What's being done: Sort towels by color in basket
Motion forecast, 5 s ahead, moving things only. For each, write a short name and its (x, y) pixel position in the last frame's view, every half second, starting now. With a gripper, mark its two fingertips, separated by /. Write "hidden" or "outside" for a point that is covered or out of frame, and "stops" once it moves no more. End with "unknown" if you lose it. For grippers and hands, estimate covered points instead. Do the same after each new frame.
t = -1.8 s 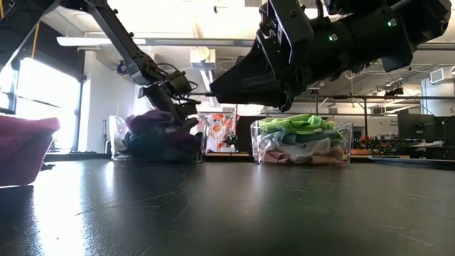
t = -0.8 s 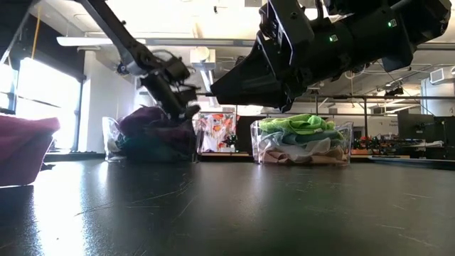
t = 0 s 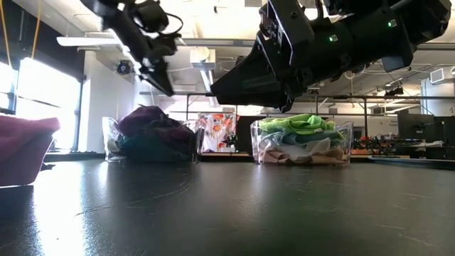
teal towel: hidden hidden hidden hidden hidden hidden hidden hidden (395, 127) (308, 95) (259, 94)
left gripper: (170, 96)/(173, 95) (144, 133)/(147, 131) (142, 120)/(144, 119) (151, 122)/(154, 120) (163, 129)/(166, 128) (167, 100)/(169, 98) (172, 71)/(173, 68) (176, 47)/(177, 43) (181, 22)/(179, 16) (179, 11)/(175, 4) (215, 43)/(208, 29)
right gripper: (211, 87)/(218, 102) (209, 87)/(218, 102) (208, 88)/(216, 103) (213, 84)/(222, 98) (219, 79)/(228, 92) outside outside outside (423, 103)/(430, 110) (315, 55)/(319, 62) (263, 53)/(267, 60)

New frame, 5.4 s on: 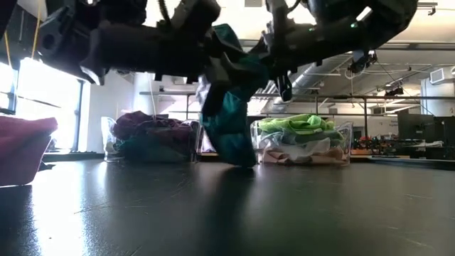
teal towel: (232, 101) (229, 107) (239, 105) (260, 100) (267, 108) (263, 115) (256, 111) (219, 81) (194, 86) (171, 101) (160, 108)
left gripper: (252, 77)/(242, 55) (249, 71)/(234, 53) (249, 79)/(231, 58) (254, 83)/(238, 57) (260, 69)/(251, 47) (267, 69)/(262, 55) (273, 78)/(270, 71) (244, 46)/(245, 40) (216, 63)/(219, 59) (188, 93)/(192, 90) (166, 96)/(173, 94)
right gripper: (238, 63)/(242, 70) (238, 61)/(241, 68) (240, 59)/(243, 66) (247, 52)/(251, 58) (265, 57)/(270, 62) (273, 65)/(280, 70) (266, 50)/(272, 59) (287, 18)/(287, 36) (300, 19)/(300, 37) (311, 27)/(311, 44) (307, 49)/(311, 64)

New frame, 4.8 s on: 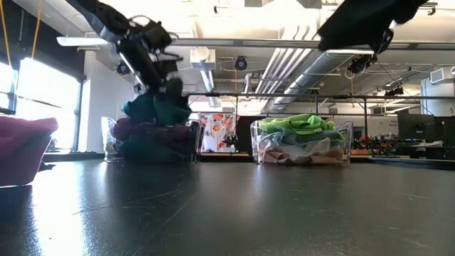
teal towel: (157, 110) (164, 105) (167, 111) (168, 112) (168, 113) (163, 119) (158, 123) (152, 114) (151, 111) (154, 112) (155, 111)
left gripper: (171, 111)/(176, 108) (159, 75)/(169, 73) (166, 117)/(176, 114) (160, 103)/(166, 100) (166, 94)/(169, 91) (157, 108)/(160, 106) (133, 119)/(137, 118) (127, 100)/(131, 98) (119, 95)/(124, 93) (113, 99)/(118, 97) (113, 98)/(121, 97)
right gripper: (317, 32)/(318, 48) (291, 75)/(299, 87) (292, 86)/(300, 97) (248, 87)/(255, 96) (213, 88)/(218, 96) (190, 110)/(195, 115) (181, 127)/(187, 130) (180, 126)/(185, 128) (177, 115)/(182, 118) (181, 97)/(187, 102) (185, 105)/(191, 108)

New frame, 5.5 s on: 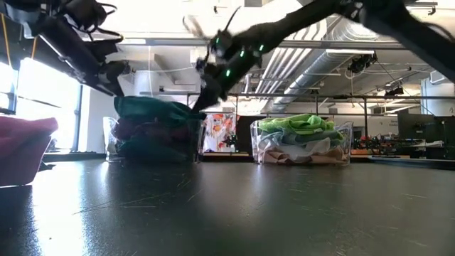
left gripper: (114, 97)/(124, 97) (139, 87)/(149, 83) (150, 112)/(159, 109) (152, 122)/(160, 120) (157, 125)/(164, 122) (161, 125)/(167, 123) (164, 112)/(171, 110) (157, 82)/(160, 79) (100, 106)/(104, 103) (37, 139)/(47, 136) (87, 125)/(96, 121)
right gripper: (190, 112)/(194, 114) (215, 95)/(218, 98) (224, 106)/(227, 109) (225, 106)/(228, 110) (230, 102)/(233, 106) (233, 100)/(236, 104) (232, 101)/(235, 105) (231, 99)/(233, 104) (225, 92)/(227, 97) (218, 89)/(220, 93) (221, 89)/(224, 93)

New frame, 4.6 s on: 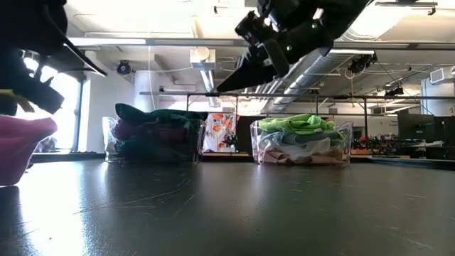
dark gray towel: hidden hidden (156, 152) (158, 155) (164, 156) (179, 155) (157, 132) (154, 98) (154, 115) (150, 113) (148, 110)
left gripper: (25, 146)/(36, 142) (102, 119)/(111, 116) (180, 93)/(186, 89) (161, 132)/(177, 127) (151, 162)/(172, 157) (166, 155)/(172, 152) (143, 128)/(149, 125) (149, 100)/(154, 97) (149, 120)/(156, 118) (155, 111)/(163, 109) (171, 91)/(176, 90)
right gripper: (216, 88)/(219, 92) (223, 89)/(226, 93) (229, 90)/(232, 95) (222, 100)/(225, 104) (216, 108)/(220, 113) (217, 109)/(221, 114) (216, 107)/(219, 112) (214, 105)/(218, 110) (213, 109)/(217, 114) (211, 113)/(215, 118) (211, 113)/(215, 118)

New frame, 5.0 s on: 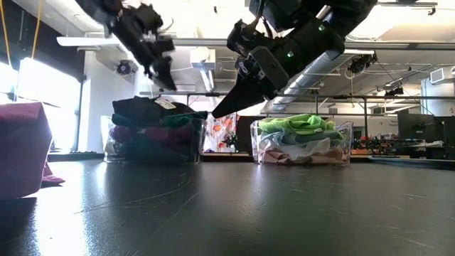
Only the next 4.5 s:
dark gray towel: (148, 110) (146, 116) (141, 115) (137, 112) (137, 112) (137, 112) hidden hidden hidden (137, 112)
pink towel: (17, 151) (17, 151) (17, 151) (17, 151) (17, 151) (17, 151) (88, 153) (161, 156) (167, 156) (174, 156)
left gripper: (171, 91)/(176, 90) (165, 118)/(170, 117) (165, 118)/(168, 116) (168, 80)/(172, 77) outside outside outside (163, 155)/(189, 138) (143, 128)/(159, 118) (122, 101)/(129, 97)
right gripper: (211, 113)/(215, 118) (211, 112)/(215, 118) (210, 110)/(214, 116) (209, 109)/(213, 115) (203, 99)/(207, 105) (194, 82)/(197, 89) (211, 72)/(214, 78) (223, 74)/(228, 79) (189, 118)/(205, 118) (155, 162)/(181, 156)

